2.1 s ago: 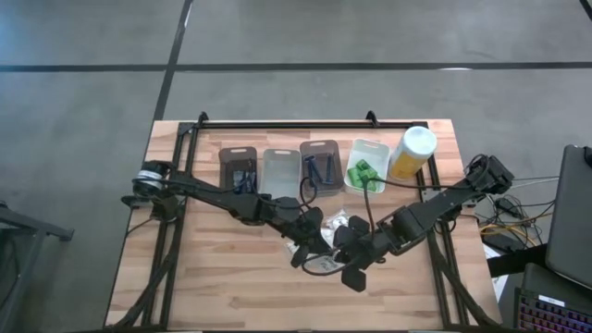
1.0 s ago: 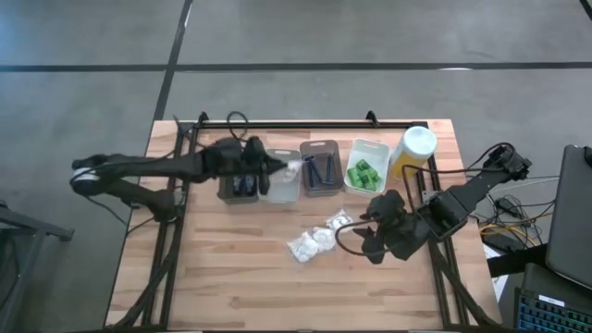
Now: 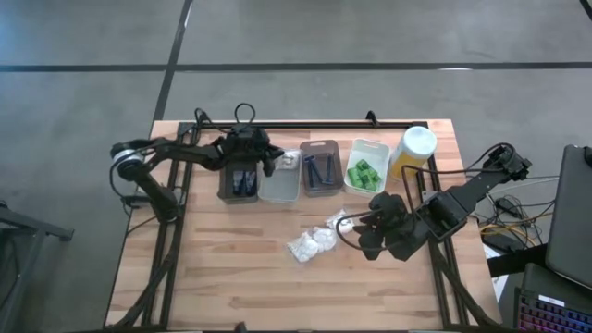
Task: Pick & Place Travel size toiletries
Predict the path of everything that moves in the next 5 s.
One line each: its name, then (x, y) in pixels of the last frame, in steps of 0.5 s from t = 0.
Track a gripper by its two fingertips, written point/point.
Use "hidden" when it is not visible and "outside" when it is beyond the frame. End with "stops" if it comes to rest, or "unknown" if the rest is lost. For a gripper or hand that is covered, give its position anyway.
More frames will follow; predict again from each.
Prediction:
small plastic bag of white cotton balls: (340, 222) (340, 222) (340, 222) (340, 222) (339, 223) (338, 219) (337, 212) (332, 216) (327, 220) (312, 210) (280, 177)
robot's left gripper: (283, 149)/(284, 151) (268, 137)/(272, 144) (280, 203)/(279, 212) (292, 241)/(291, 250) (297, 243)/(296, 253) (297, 243)/(296, 253) (297, 244)/(297, 253) (297, 244)/(297, 254) (299, 242)/(298, 252) (277, 208)/(278, 218) (248, 175)/(251, 184)
robot's right gripper: (354, 228)/(360, 221) (354, 229)/(360, 220) (357, 237)/(364, 229) (336, 257)/(344, 257) (347, 237)/(358, 240) (345, 221)/(356, 226) (345, 213)/(351, 217) (344, 207)/(351, 211) (345, 215)/(345, 215) (317, 209)/(317, 209) (286, 172)/(286, 172)

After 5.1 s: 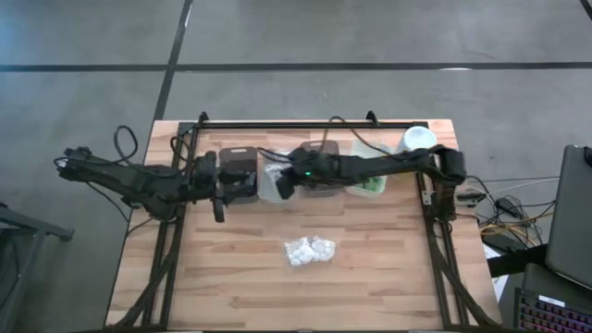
small plastic bag of white cotton balls: (276, 172) (275, 176) (273, 183) (272, 189) (273, 191) (275, 187) (278, 178) (280, 169) stops
robot's left gripper: (248, 174)/(250, 183) (242, 179)/(246, 187) (253, 175)/(257, 184) (264, 174)/(267, 183) (267, 177)/(268, 186) (269, 179)/(269, 179) (266, 169)/(266, 169) (278, 163)/(278, 163) (278, 155)/(279, 161) (267, 159)/(269, 171) (270, 240)/(267, 251)
robot's right gripper: (282, 172)/(282, 172) (281, 172)/(281, 172) (281, 178)/(281, 178) (278, 184)/(278, 184) (281, 185)/(281, 185) (281, 186)/(282, 185) (295, 180)/(306, 168) (304, 180)/(319, 168) (304, 182)/(320, 170) (308, 199)/(325, 183) (321, 248)/(334, 231)

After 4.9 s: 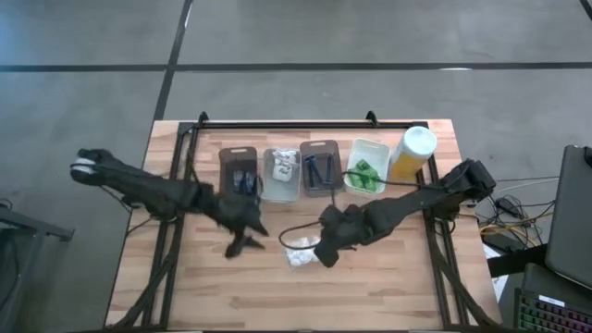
small plastic bag of white cotton balls: (299, 252) (299, 252) (299, 251) (298, 248) (295, 242) (295, 229) (297, 210) (299, 219) (302, 240) stops
robot's left gripper: (268, 233)/(265, 244) (285, 252)/(286, 264) (303, 256)/(304, 273) (304, 250)/(307, 268) (299, 238)/(303, 254) (295, 236)/(296, 237) (295, 199)/(295, 199) (304, 221)/(304, 221) (304, 236)/(304, 236) stops
robot's right gripper: (320, 246)/(333, 229) (339, 263)/(349, 242) (349, 269)/(361, 249) (357, 265)/(373, 249) (356, 263)/(372, 247) (356, 257)/(373, 242) (356, 237)/(371, 221) (343, 230)/(348, 208) (321, 229)/(324, 205) (311, 242)/(311, 217) (307, 251)/(306, 226)

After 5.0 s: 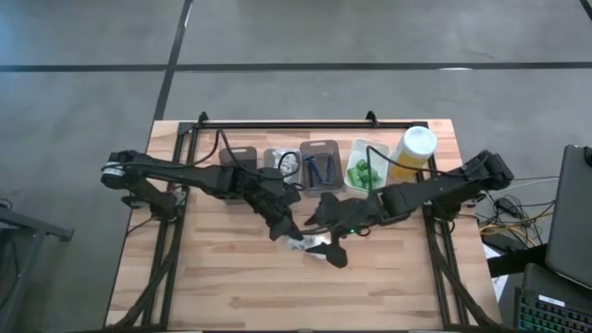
small plastic bag of white cotton balls: (299, 241) (297, 241) (297, 239) (303, 232) (292, 206) (293, 196) (290, 193) (290, 192) (291, 195) (292, 199) (281, 172)
robot's left gripper: (301, 236)/(302, 237) (299, 242)/(299, 242) (300, 236)/(302, 239) (286, 215)/(288, 229) (275, 209)/(277, 226) (274, 190)/(272, 205) (274, 180)/(273, 194) (277, 183)/(276, 194) (276, 186)/(276, 189) (279, 192)/(279, 193) (265, 166)/(265, 166)
robot's right gripper: (307, 251)/(306, 226) (305, 248)/(304, 230) (304, 240)/(304, 238) (309, 234)/(309, 234) (303, 210)/(303, 209) (303, 199)/(303, 198) (300, 198)/(300, 198) (299, 197)/(299, 196) (299, 198)/(299, 198) (300, 204)/(302, 200) (319, 203)/(327, 197)

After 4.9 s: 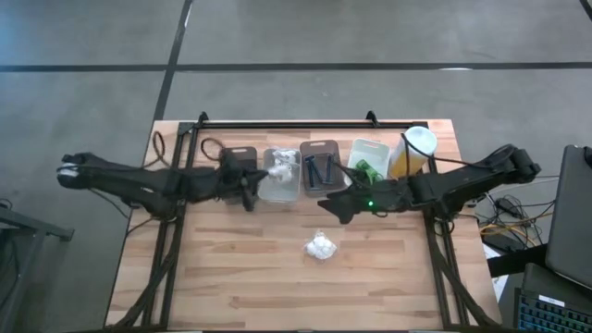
small plastic bag of white cotton balls: (321, 246) (321, 246) (321, 246) (321, 246) (321, 246) (321, 246) (320, 246) (319, 247) (318, 248) (312, 253) (323, 263)
robot's left gripper: (267, 172)/(267, 172) (270, 163)/(270, 163) (279, 171)/(279, 171) (269, 157)/(273, 164) (278, 184)/(278, 193) (281, 243)/(280, 253) (277, 252)/(278, 262) (274, 252)/(276, 262) (276, 262)/(277, 270) (286, 262)/(285, 267) (299, 236)/(298, 248)
robot's right gripper: (317, 204)/(325, 197) (319, 206)/(328, 200) (321, 205)/(332, 202) (327, 207)/(341, 203) (330, 228)/(344, 221) (322, 252)/(334, 238) (317, 255)/(328, 241) (317, 255)/(327, 241) (321, 253)/(324, 247) (315, 251)/(316, 251) (326, 261)/(326, 261)

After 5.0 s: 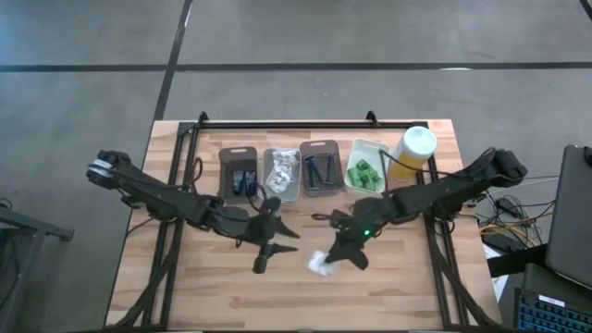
small plastic bag of white cotton balls: (323, 264) (326, 247) (324, 243) (319, 239) (297, 219) (283, 182) (283, 184) (283, 186) stops
robot's left gripper: (299, 238)/(298, 248) (309, 222)/(304, 238) (314, 232)/(308, 246) (311, 238)/(310, 239) (292, 220)/(292, 221) (270, 170)/(270, 170) (277, 181)/(277, 182) (285, 177)/(284, 184) (282, 168)/(281, 181) (274, 178)/(277, 191) (258, 211)/(256, 224)
robot's right gripper: (325, 261)/(325, 261) (328, 246)/(328, 245) (326, 242)/(326, 241) (323, 237)/(323, 236) (330, 231)/(331, 224) (340, 216)/(345, 205) (339, 225)/(345, 216) (340, 227)/(346, 216) (340, 232)/(345, 215) (349, 251)/(345, 230) (371, 238)/(361, 219)

